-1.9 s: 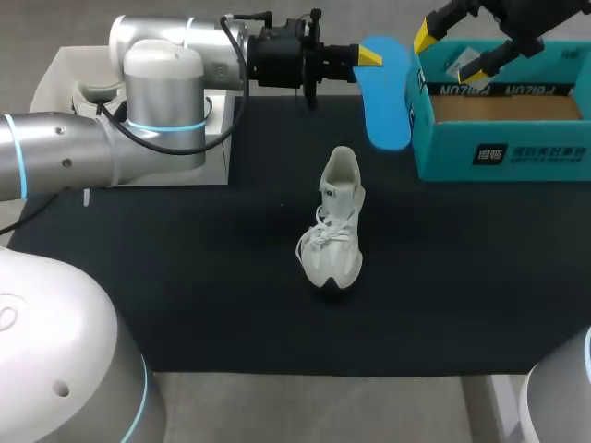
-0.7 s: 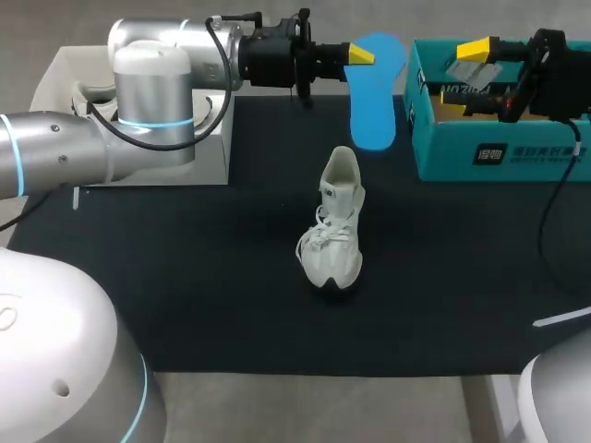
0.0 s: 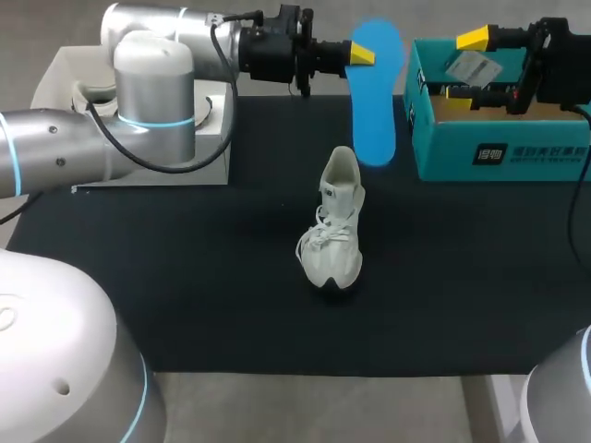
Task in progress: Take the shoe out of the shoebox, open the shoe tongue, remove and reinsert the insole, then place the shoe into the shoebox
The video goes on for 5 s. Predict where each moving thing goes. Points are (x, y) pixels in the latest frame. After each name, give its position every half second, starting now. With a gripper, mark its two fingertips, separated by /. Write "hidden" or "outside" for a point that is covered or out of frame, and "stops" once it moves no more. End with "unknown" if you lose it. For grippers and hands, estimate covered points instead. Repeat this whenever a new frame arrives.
black and blue insole: (375, 89) (375, 81) (375, 65) (375, 48) (379, 37) (382, 26) (386, 15) (381, 4) (381, 14) (392, 27) (397, 32)
robot's left gripper: (373, 64)/(373, 62) (371, 61)/(372, 60) (374, 51)/(375, 51) (374, 31)/(374, 32) (376, 28)/(376, 29) (381, 24)/(381, 26) (383, 22)/(383, 24) (379, 17)/(379, 19) (379, 31)/(378, 33) (387, 48)/(387, 50) (398, 50)/(398, 52)
robot's right gripper: (456, 46)/(446, 91) (456, 46)/(446, 91) (456, 46)/(446, 91) (456, 47)/(446, 91) (456, 46)/(446, 91) (456, 47)/(446, 91) (455, 46)/(446, 91) (455, 46)/(446, 91) (454, 47)/(446, 92) (439, 28)/(436, 69) (415, 42)/(414, 60)

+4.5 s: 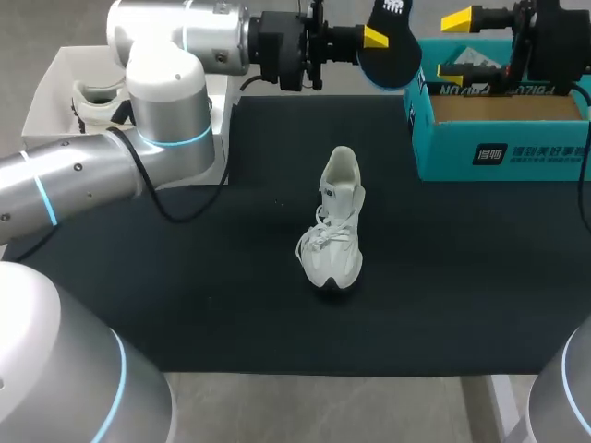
black and blue insole: (392, 27) (397, 32) (402, 37) (409, 38) (416, 38) (421, 32) (420, 17) (411, 15) (399, 14) (385, 27) (369, 45)
robot's left gripper: (387, 48)/(387, 50) (398, 50)/(398, 52) (403, 47)/(403, 49) (397, 33)/(393, 64) (338, 31)/(326, 77) (265, 63)/(240, 104) (221, 78)/(194, 117) (219, 80)/(195, 122) stops
robot's right gripper: (439, 28)/(436, 69) (415, 42)/(414, 60) (412, 56)/(412, 59) (413, 55)/(412, 58) (425, 56)/(425, 59) (428, 51)/(428, 53) (427, 32)/(427, 33) (418, 33)/(418, 34) (402, 38)/(402, 39) (394, 46)/(394, 47) (374, 78)/(375, 78)

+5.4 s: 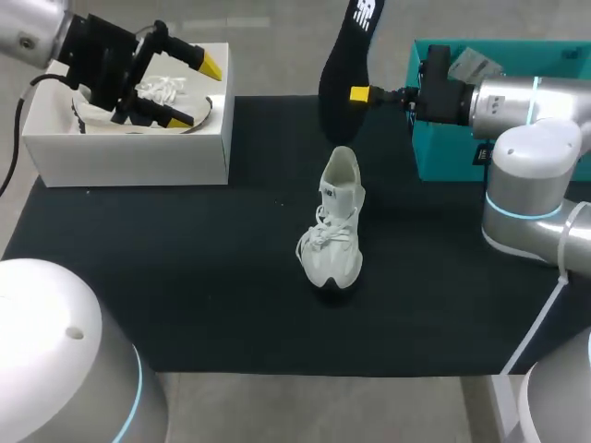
black and blue insole: (351, 63) (350, 78) (349, 94) (348, 109) (349, 128) (350, 148) (349, 159) (348, 160) (344, 171) (342, 181) (342, 184)
robot's right gripper: (350, 96)/(350, 96) (337, 104)/(338, 104) (353, 122)/(354, 122) (352, 136)/(353, 136) (353, 154)/(354, 154) (352, 172)/(353, 172) (349, 184)/(351, 184) (351, 164)/(357, 164) (350, 169)/(351, 169) (347, 183)/(350, 184) (351, 157)/(357, 157)

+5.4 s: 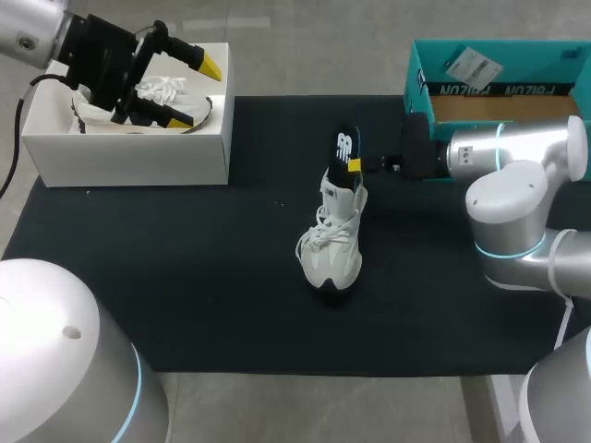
black and blue insole: (340, 192) (339, 197) (338, 201) (337, 210) (337, 214) stops
robot's right gripper: (349, 168)/(350, 168) (346, 178)/(351, 178) (349, 158)/(355, 159) (346, 173)/(347, 173) (344, 183)/(347, 183) (344, 165)/(351, 166) (344, 173)/(345, 174) (342, 176)/(346, 177) (335, 167)/(356, 169) (334, 159)/(354, 159) (343, 150)/(347, 151)

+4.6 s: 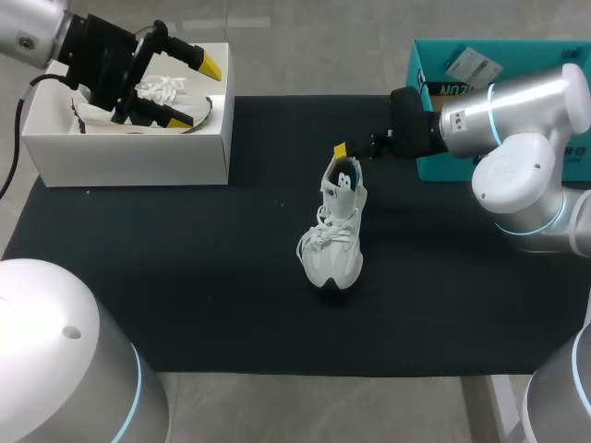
robot's right gripper: (336, 155)/(353, 157) (345, 150)/(345, 150) (346, 146)/(346, 146) (346, 160)/(346, 160) (347, 166)/(347, 166) (343, 178)/(343, 178) (338, 188)/(339, 188) (347, 174)/(347, 174) (347, 174)/(348, 174) (355, 174)/(355, 174) (350, 190)/(350, 190)

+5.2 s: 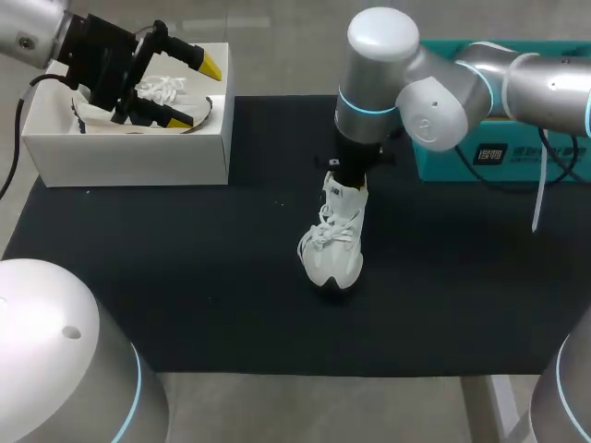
robot's right gripper: (348, 192)/(348, 192) (349, 179)/(350, 179) (349, 191)/(349, 191) (344, 198)/(344, 198) (336, 199)/(336, 199) (337, 191)/(337, 191) (348, 186)/(348, 186) (341, 194)/(341, 194) (344, 198)/(344, 198) (340, 208)/(341, 208) (341, 192)/(341, 192)

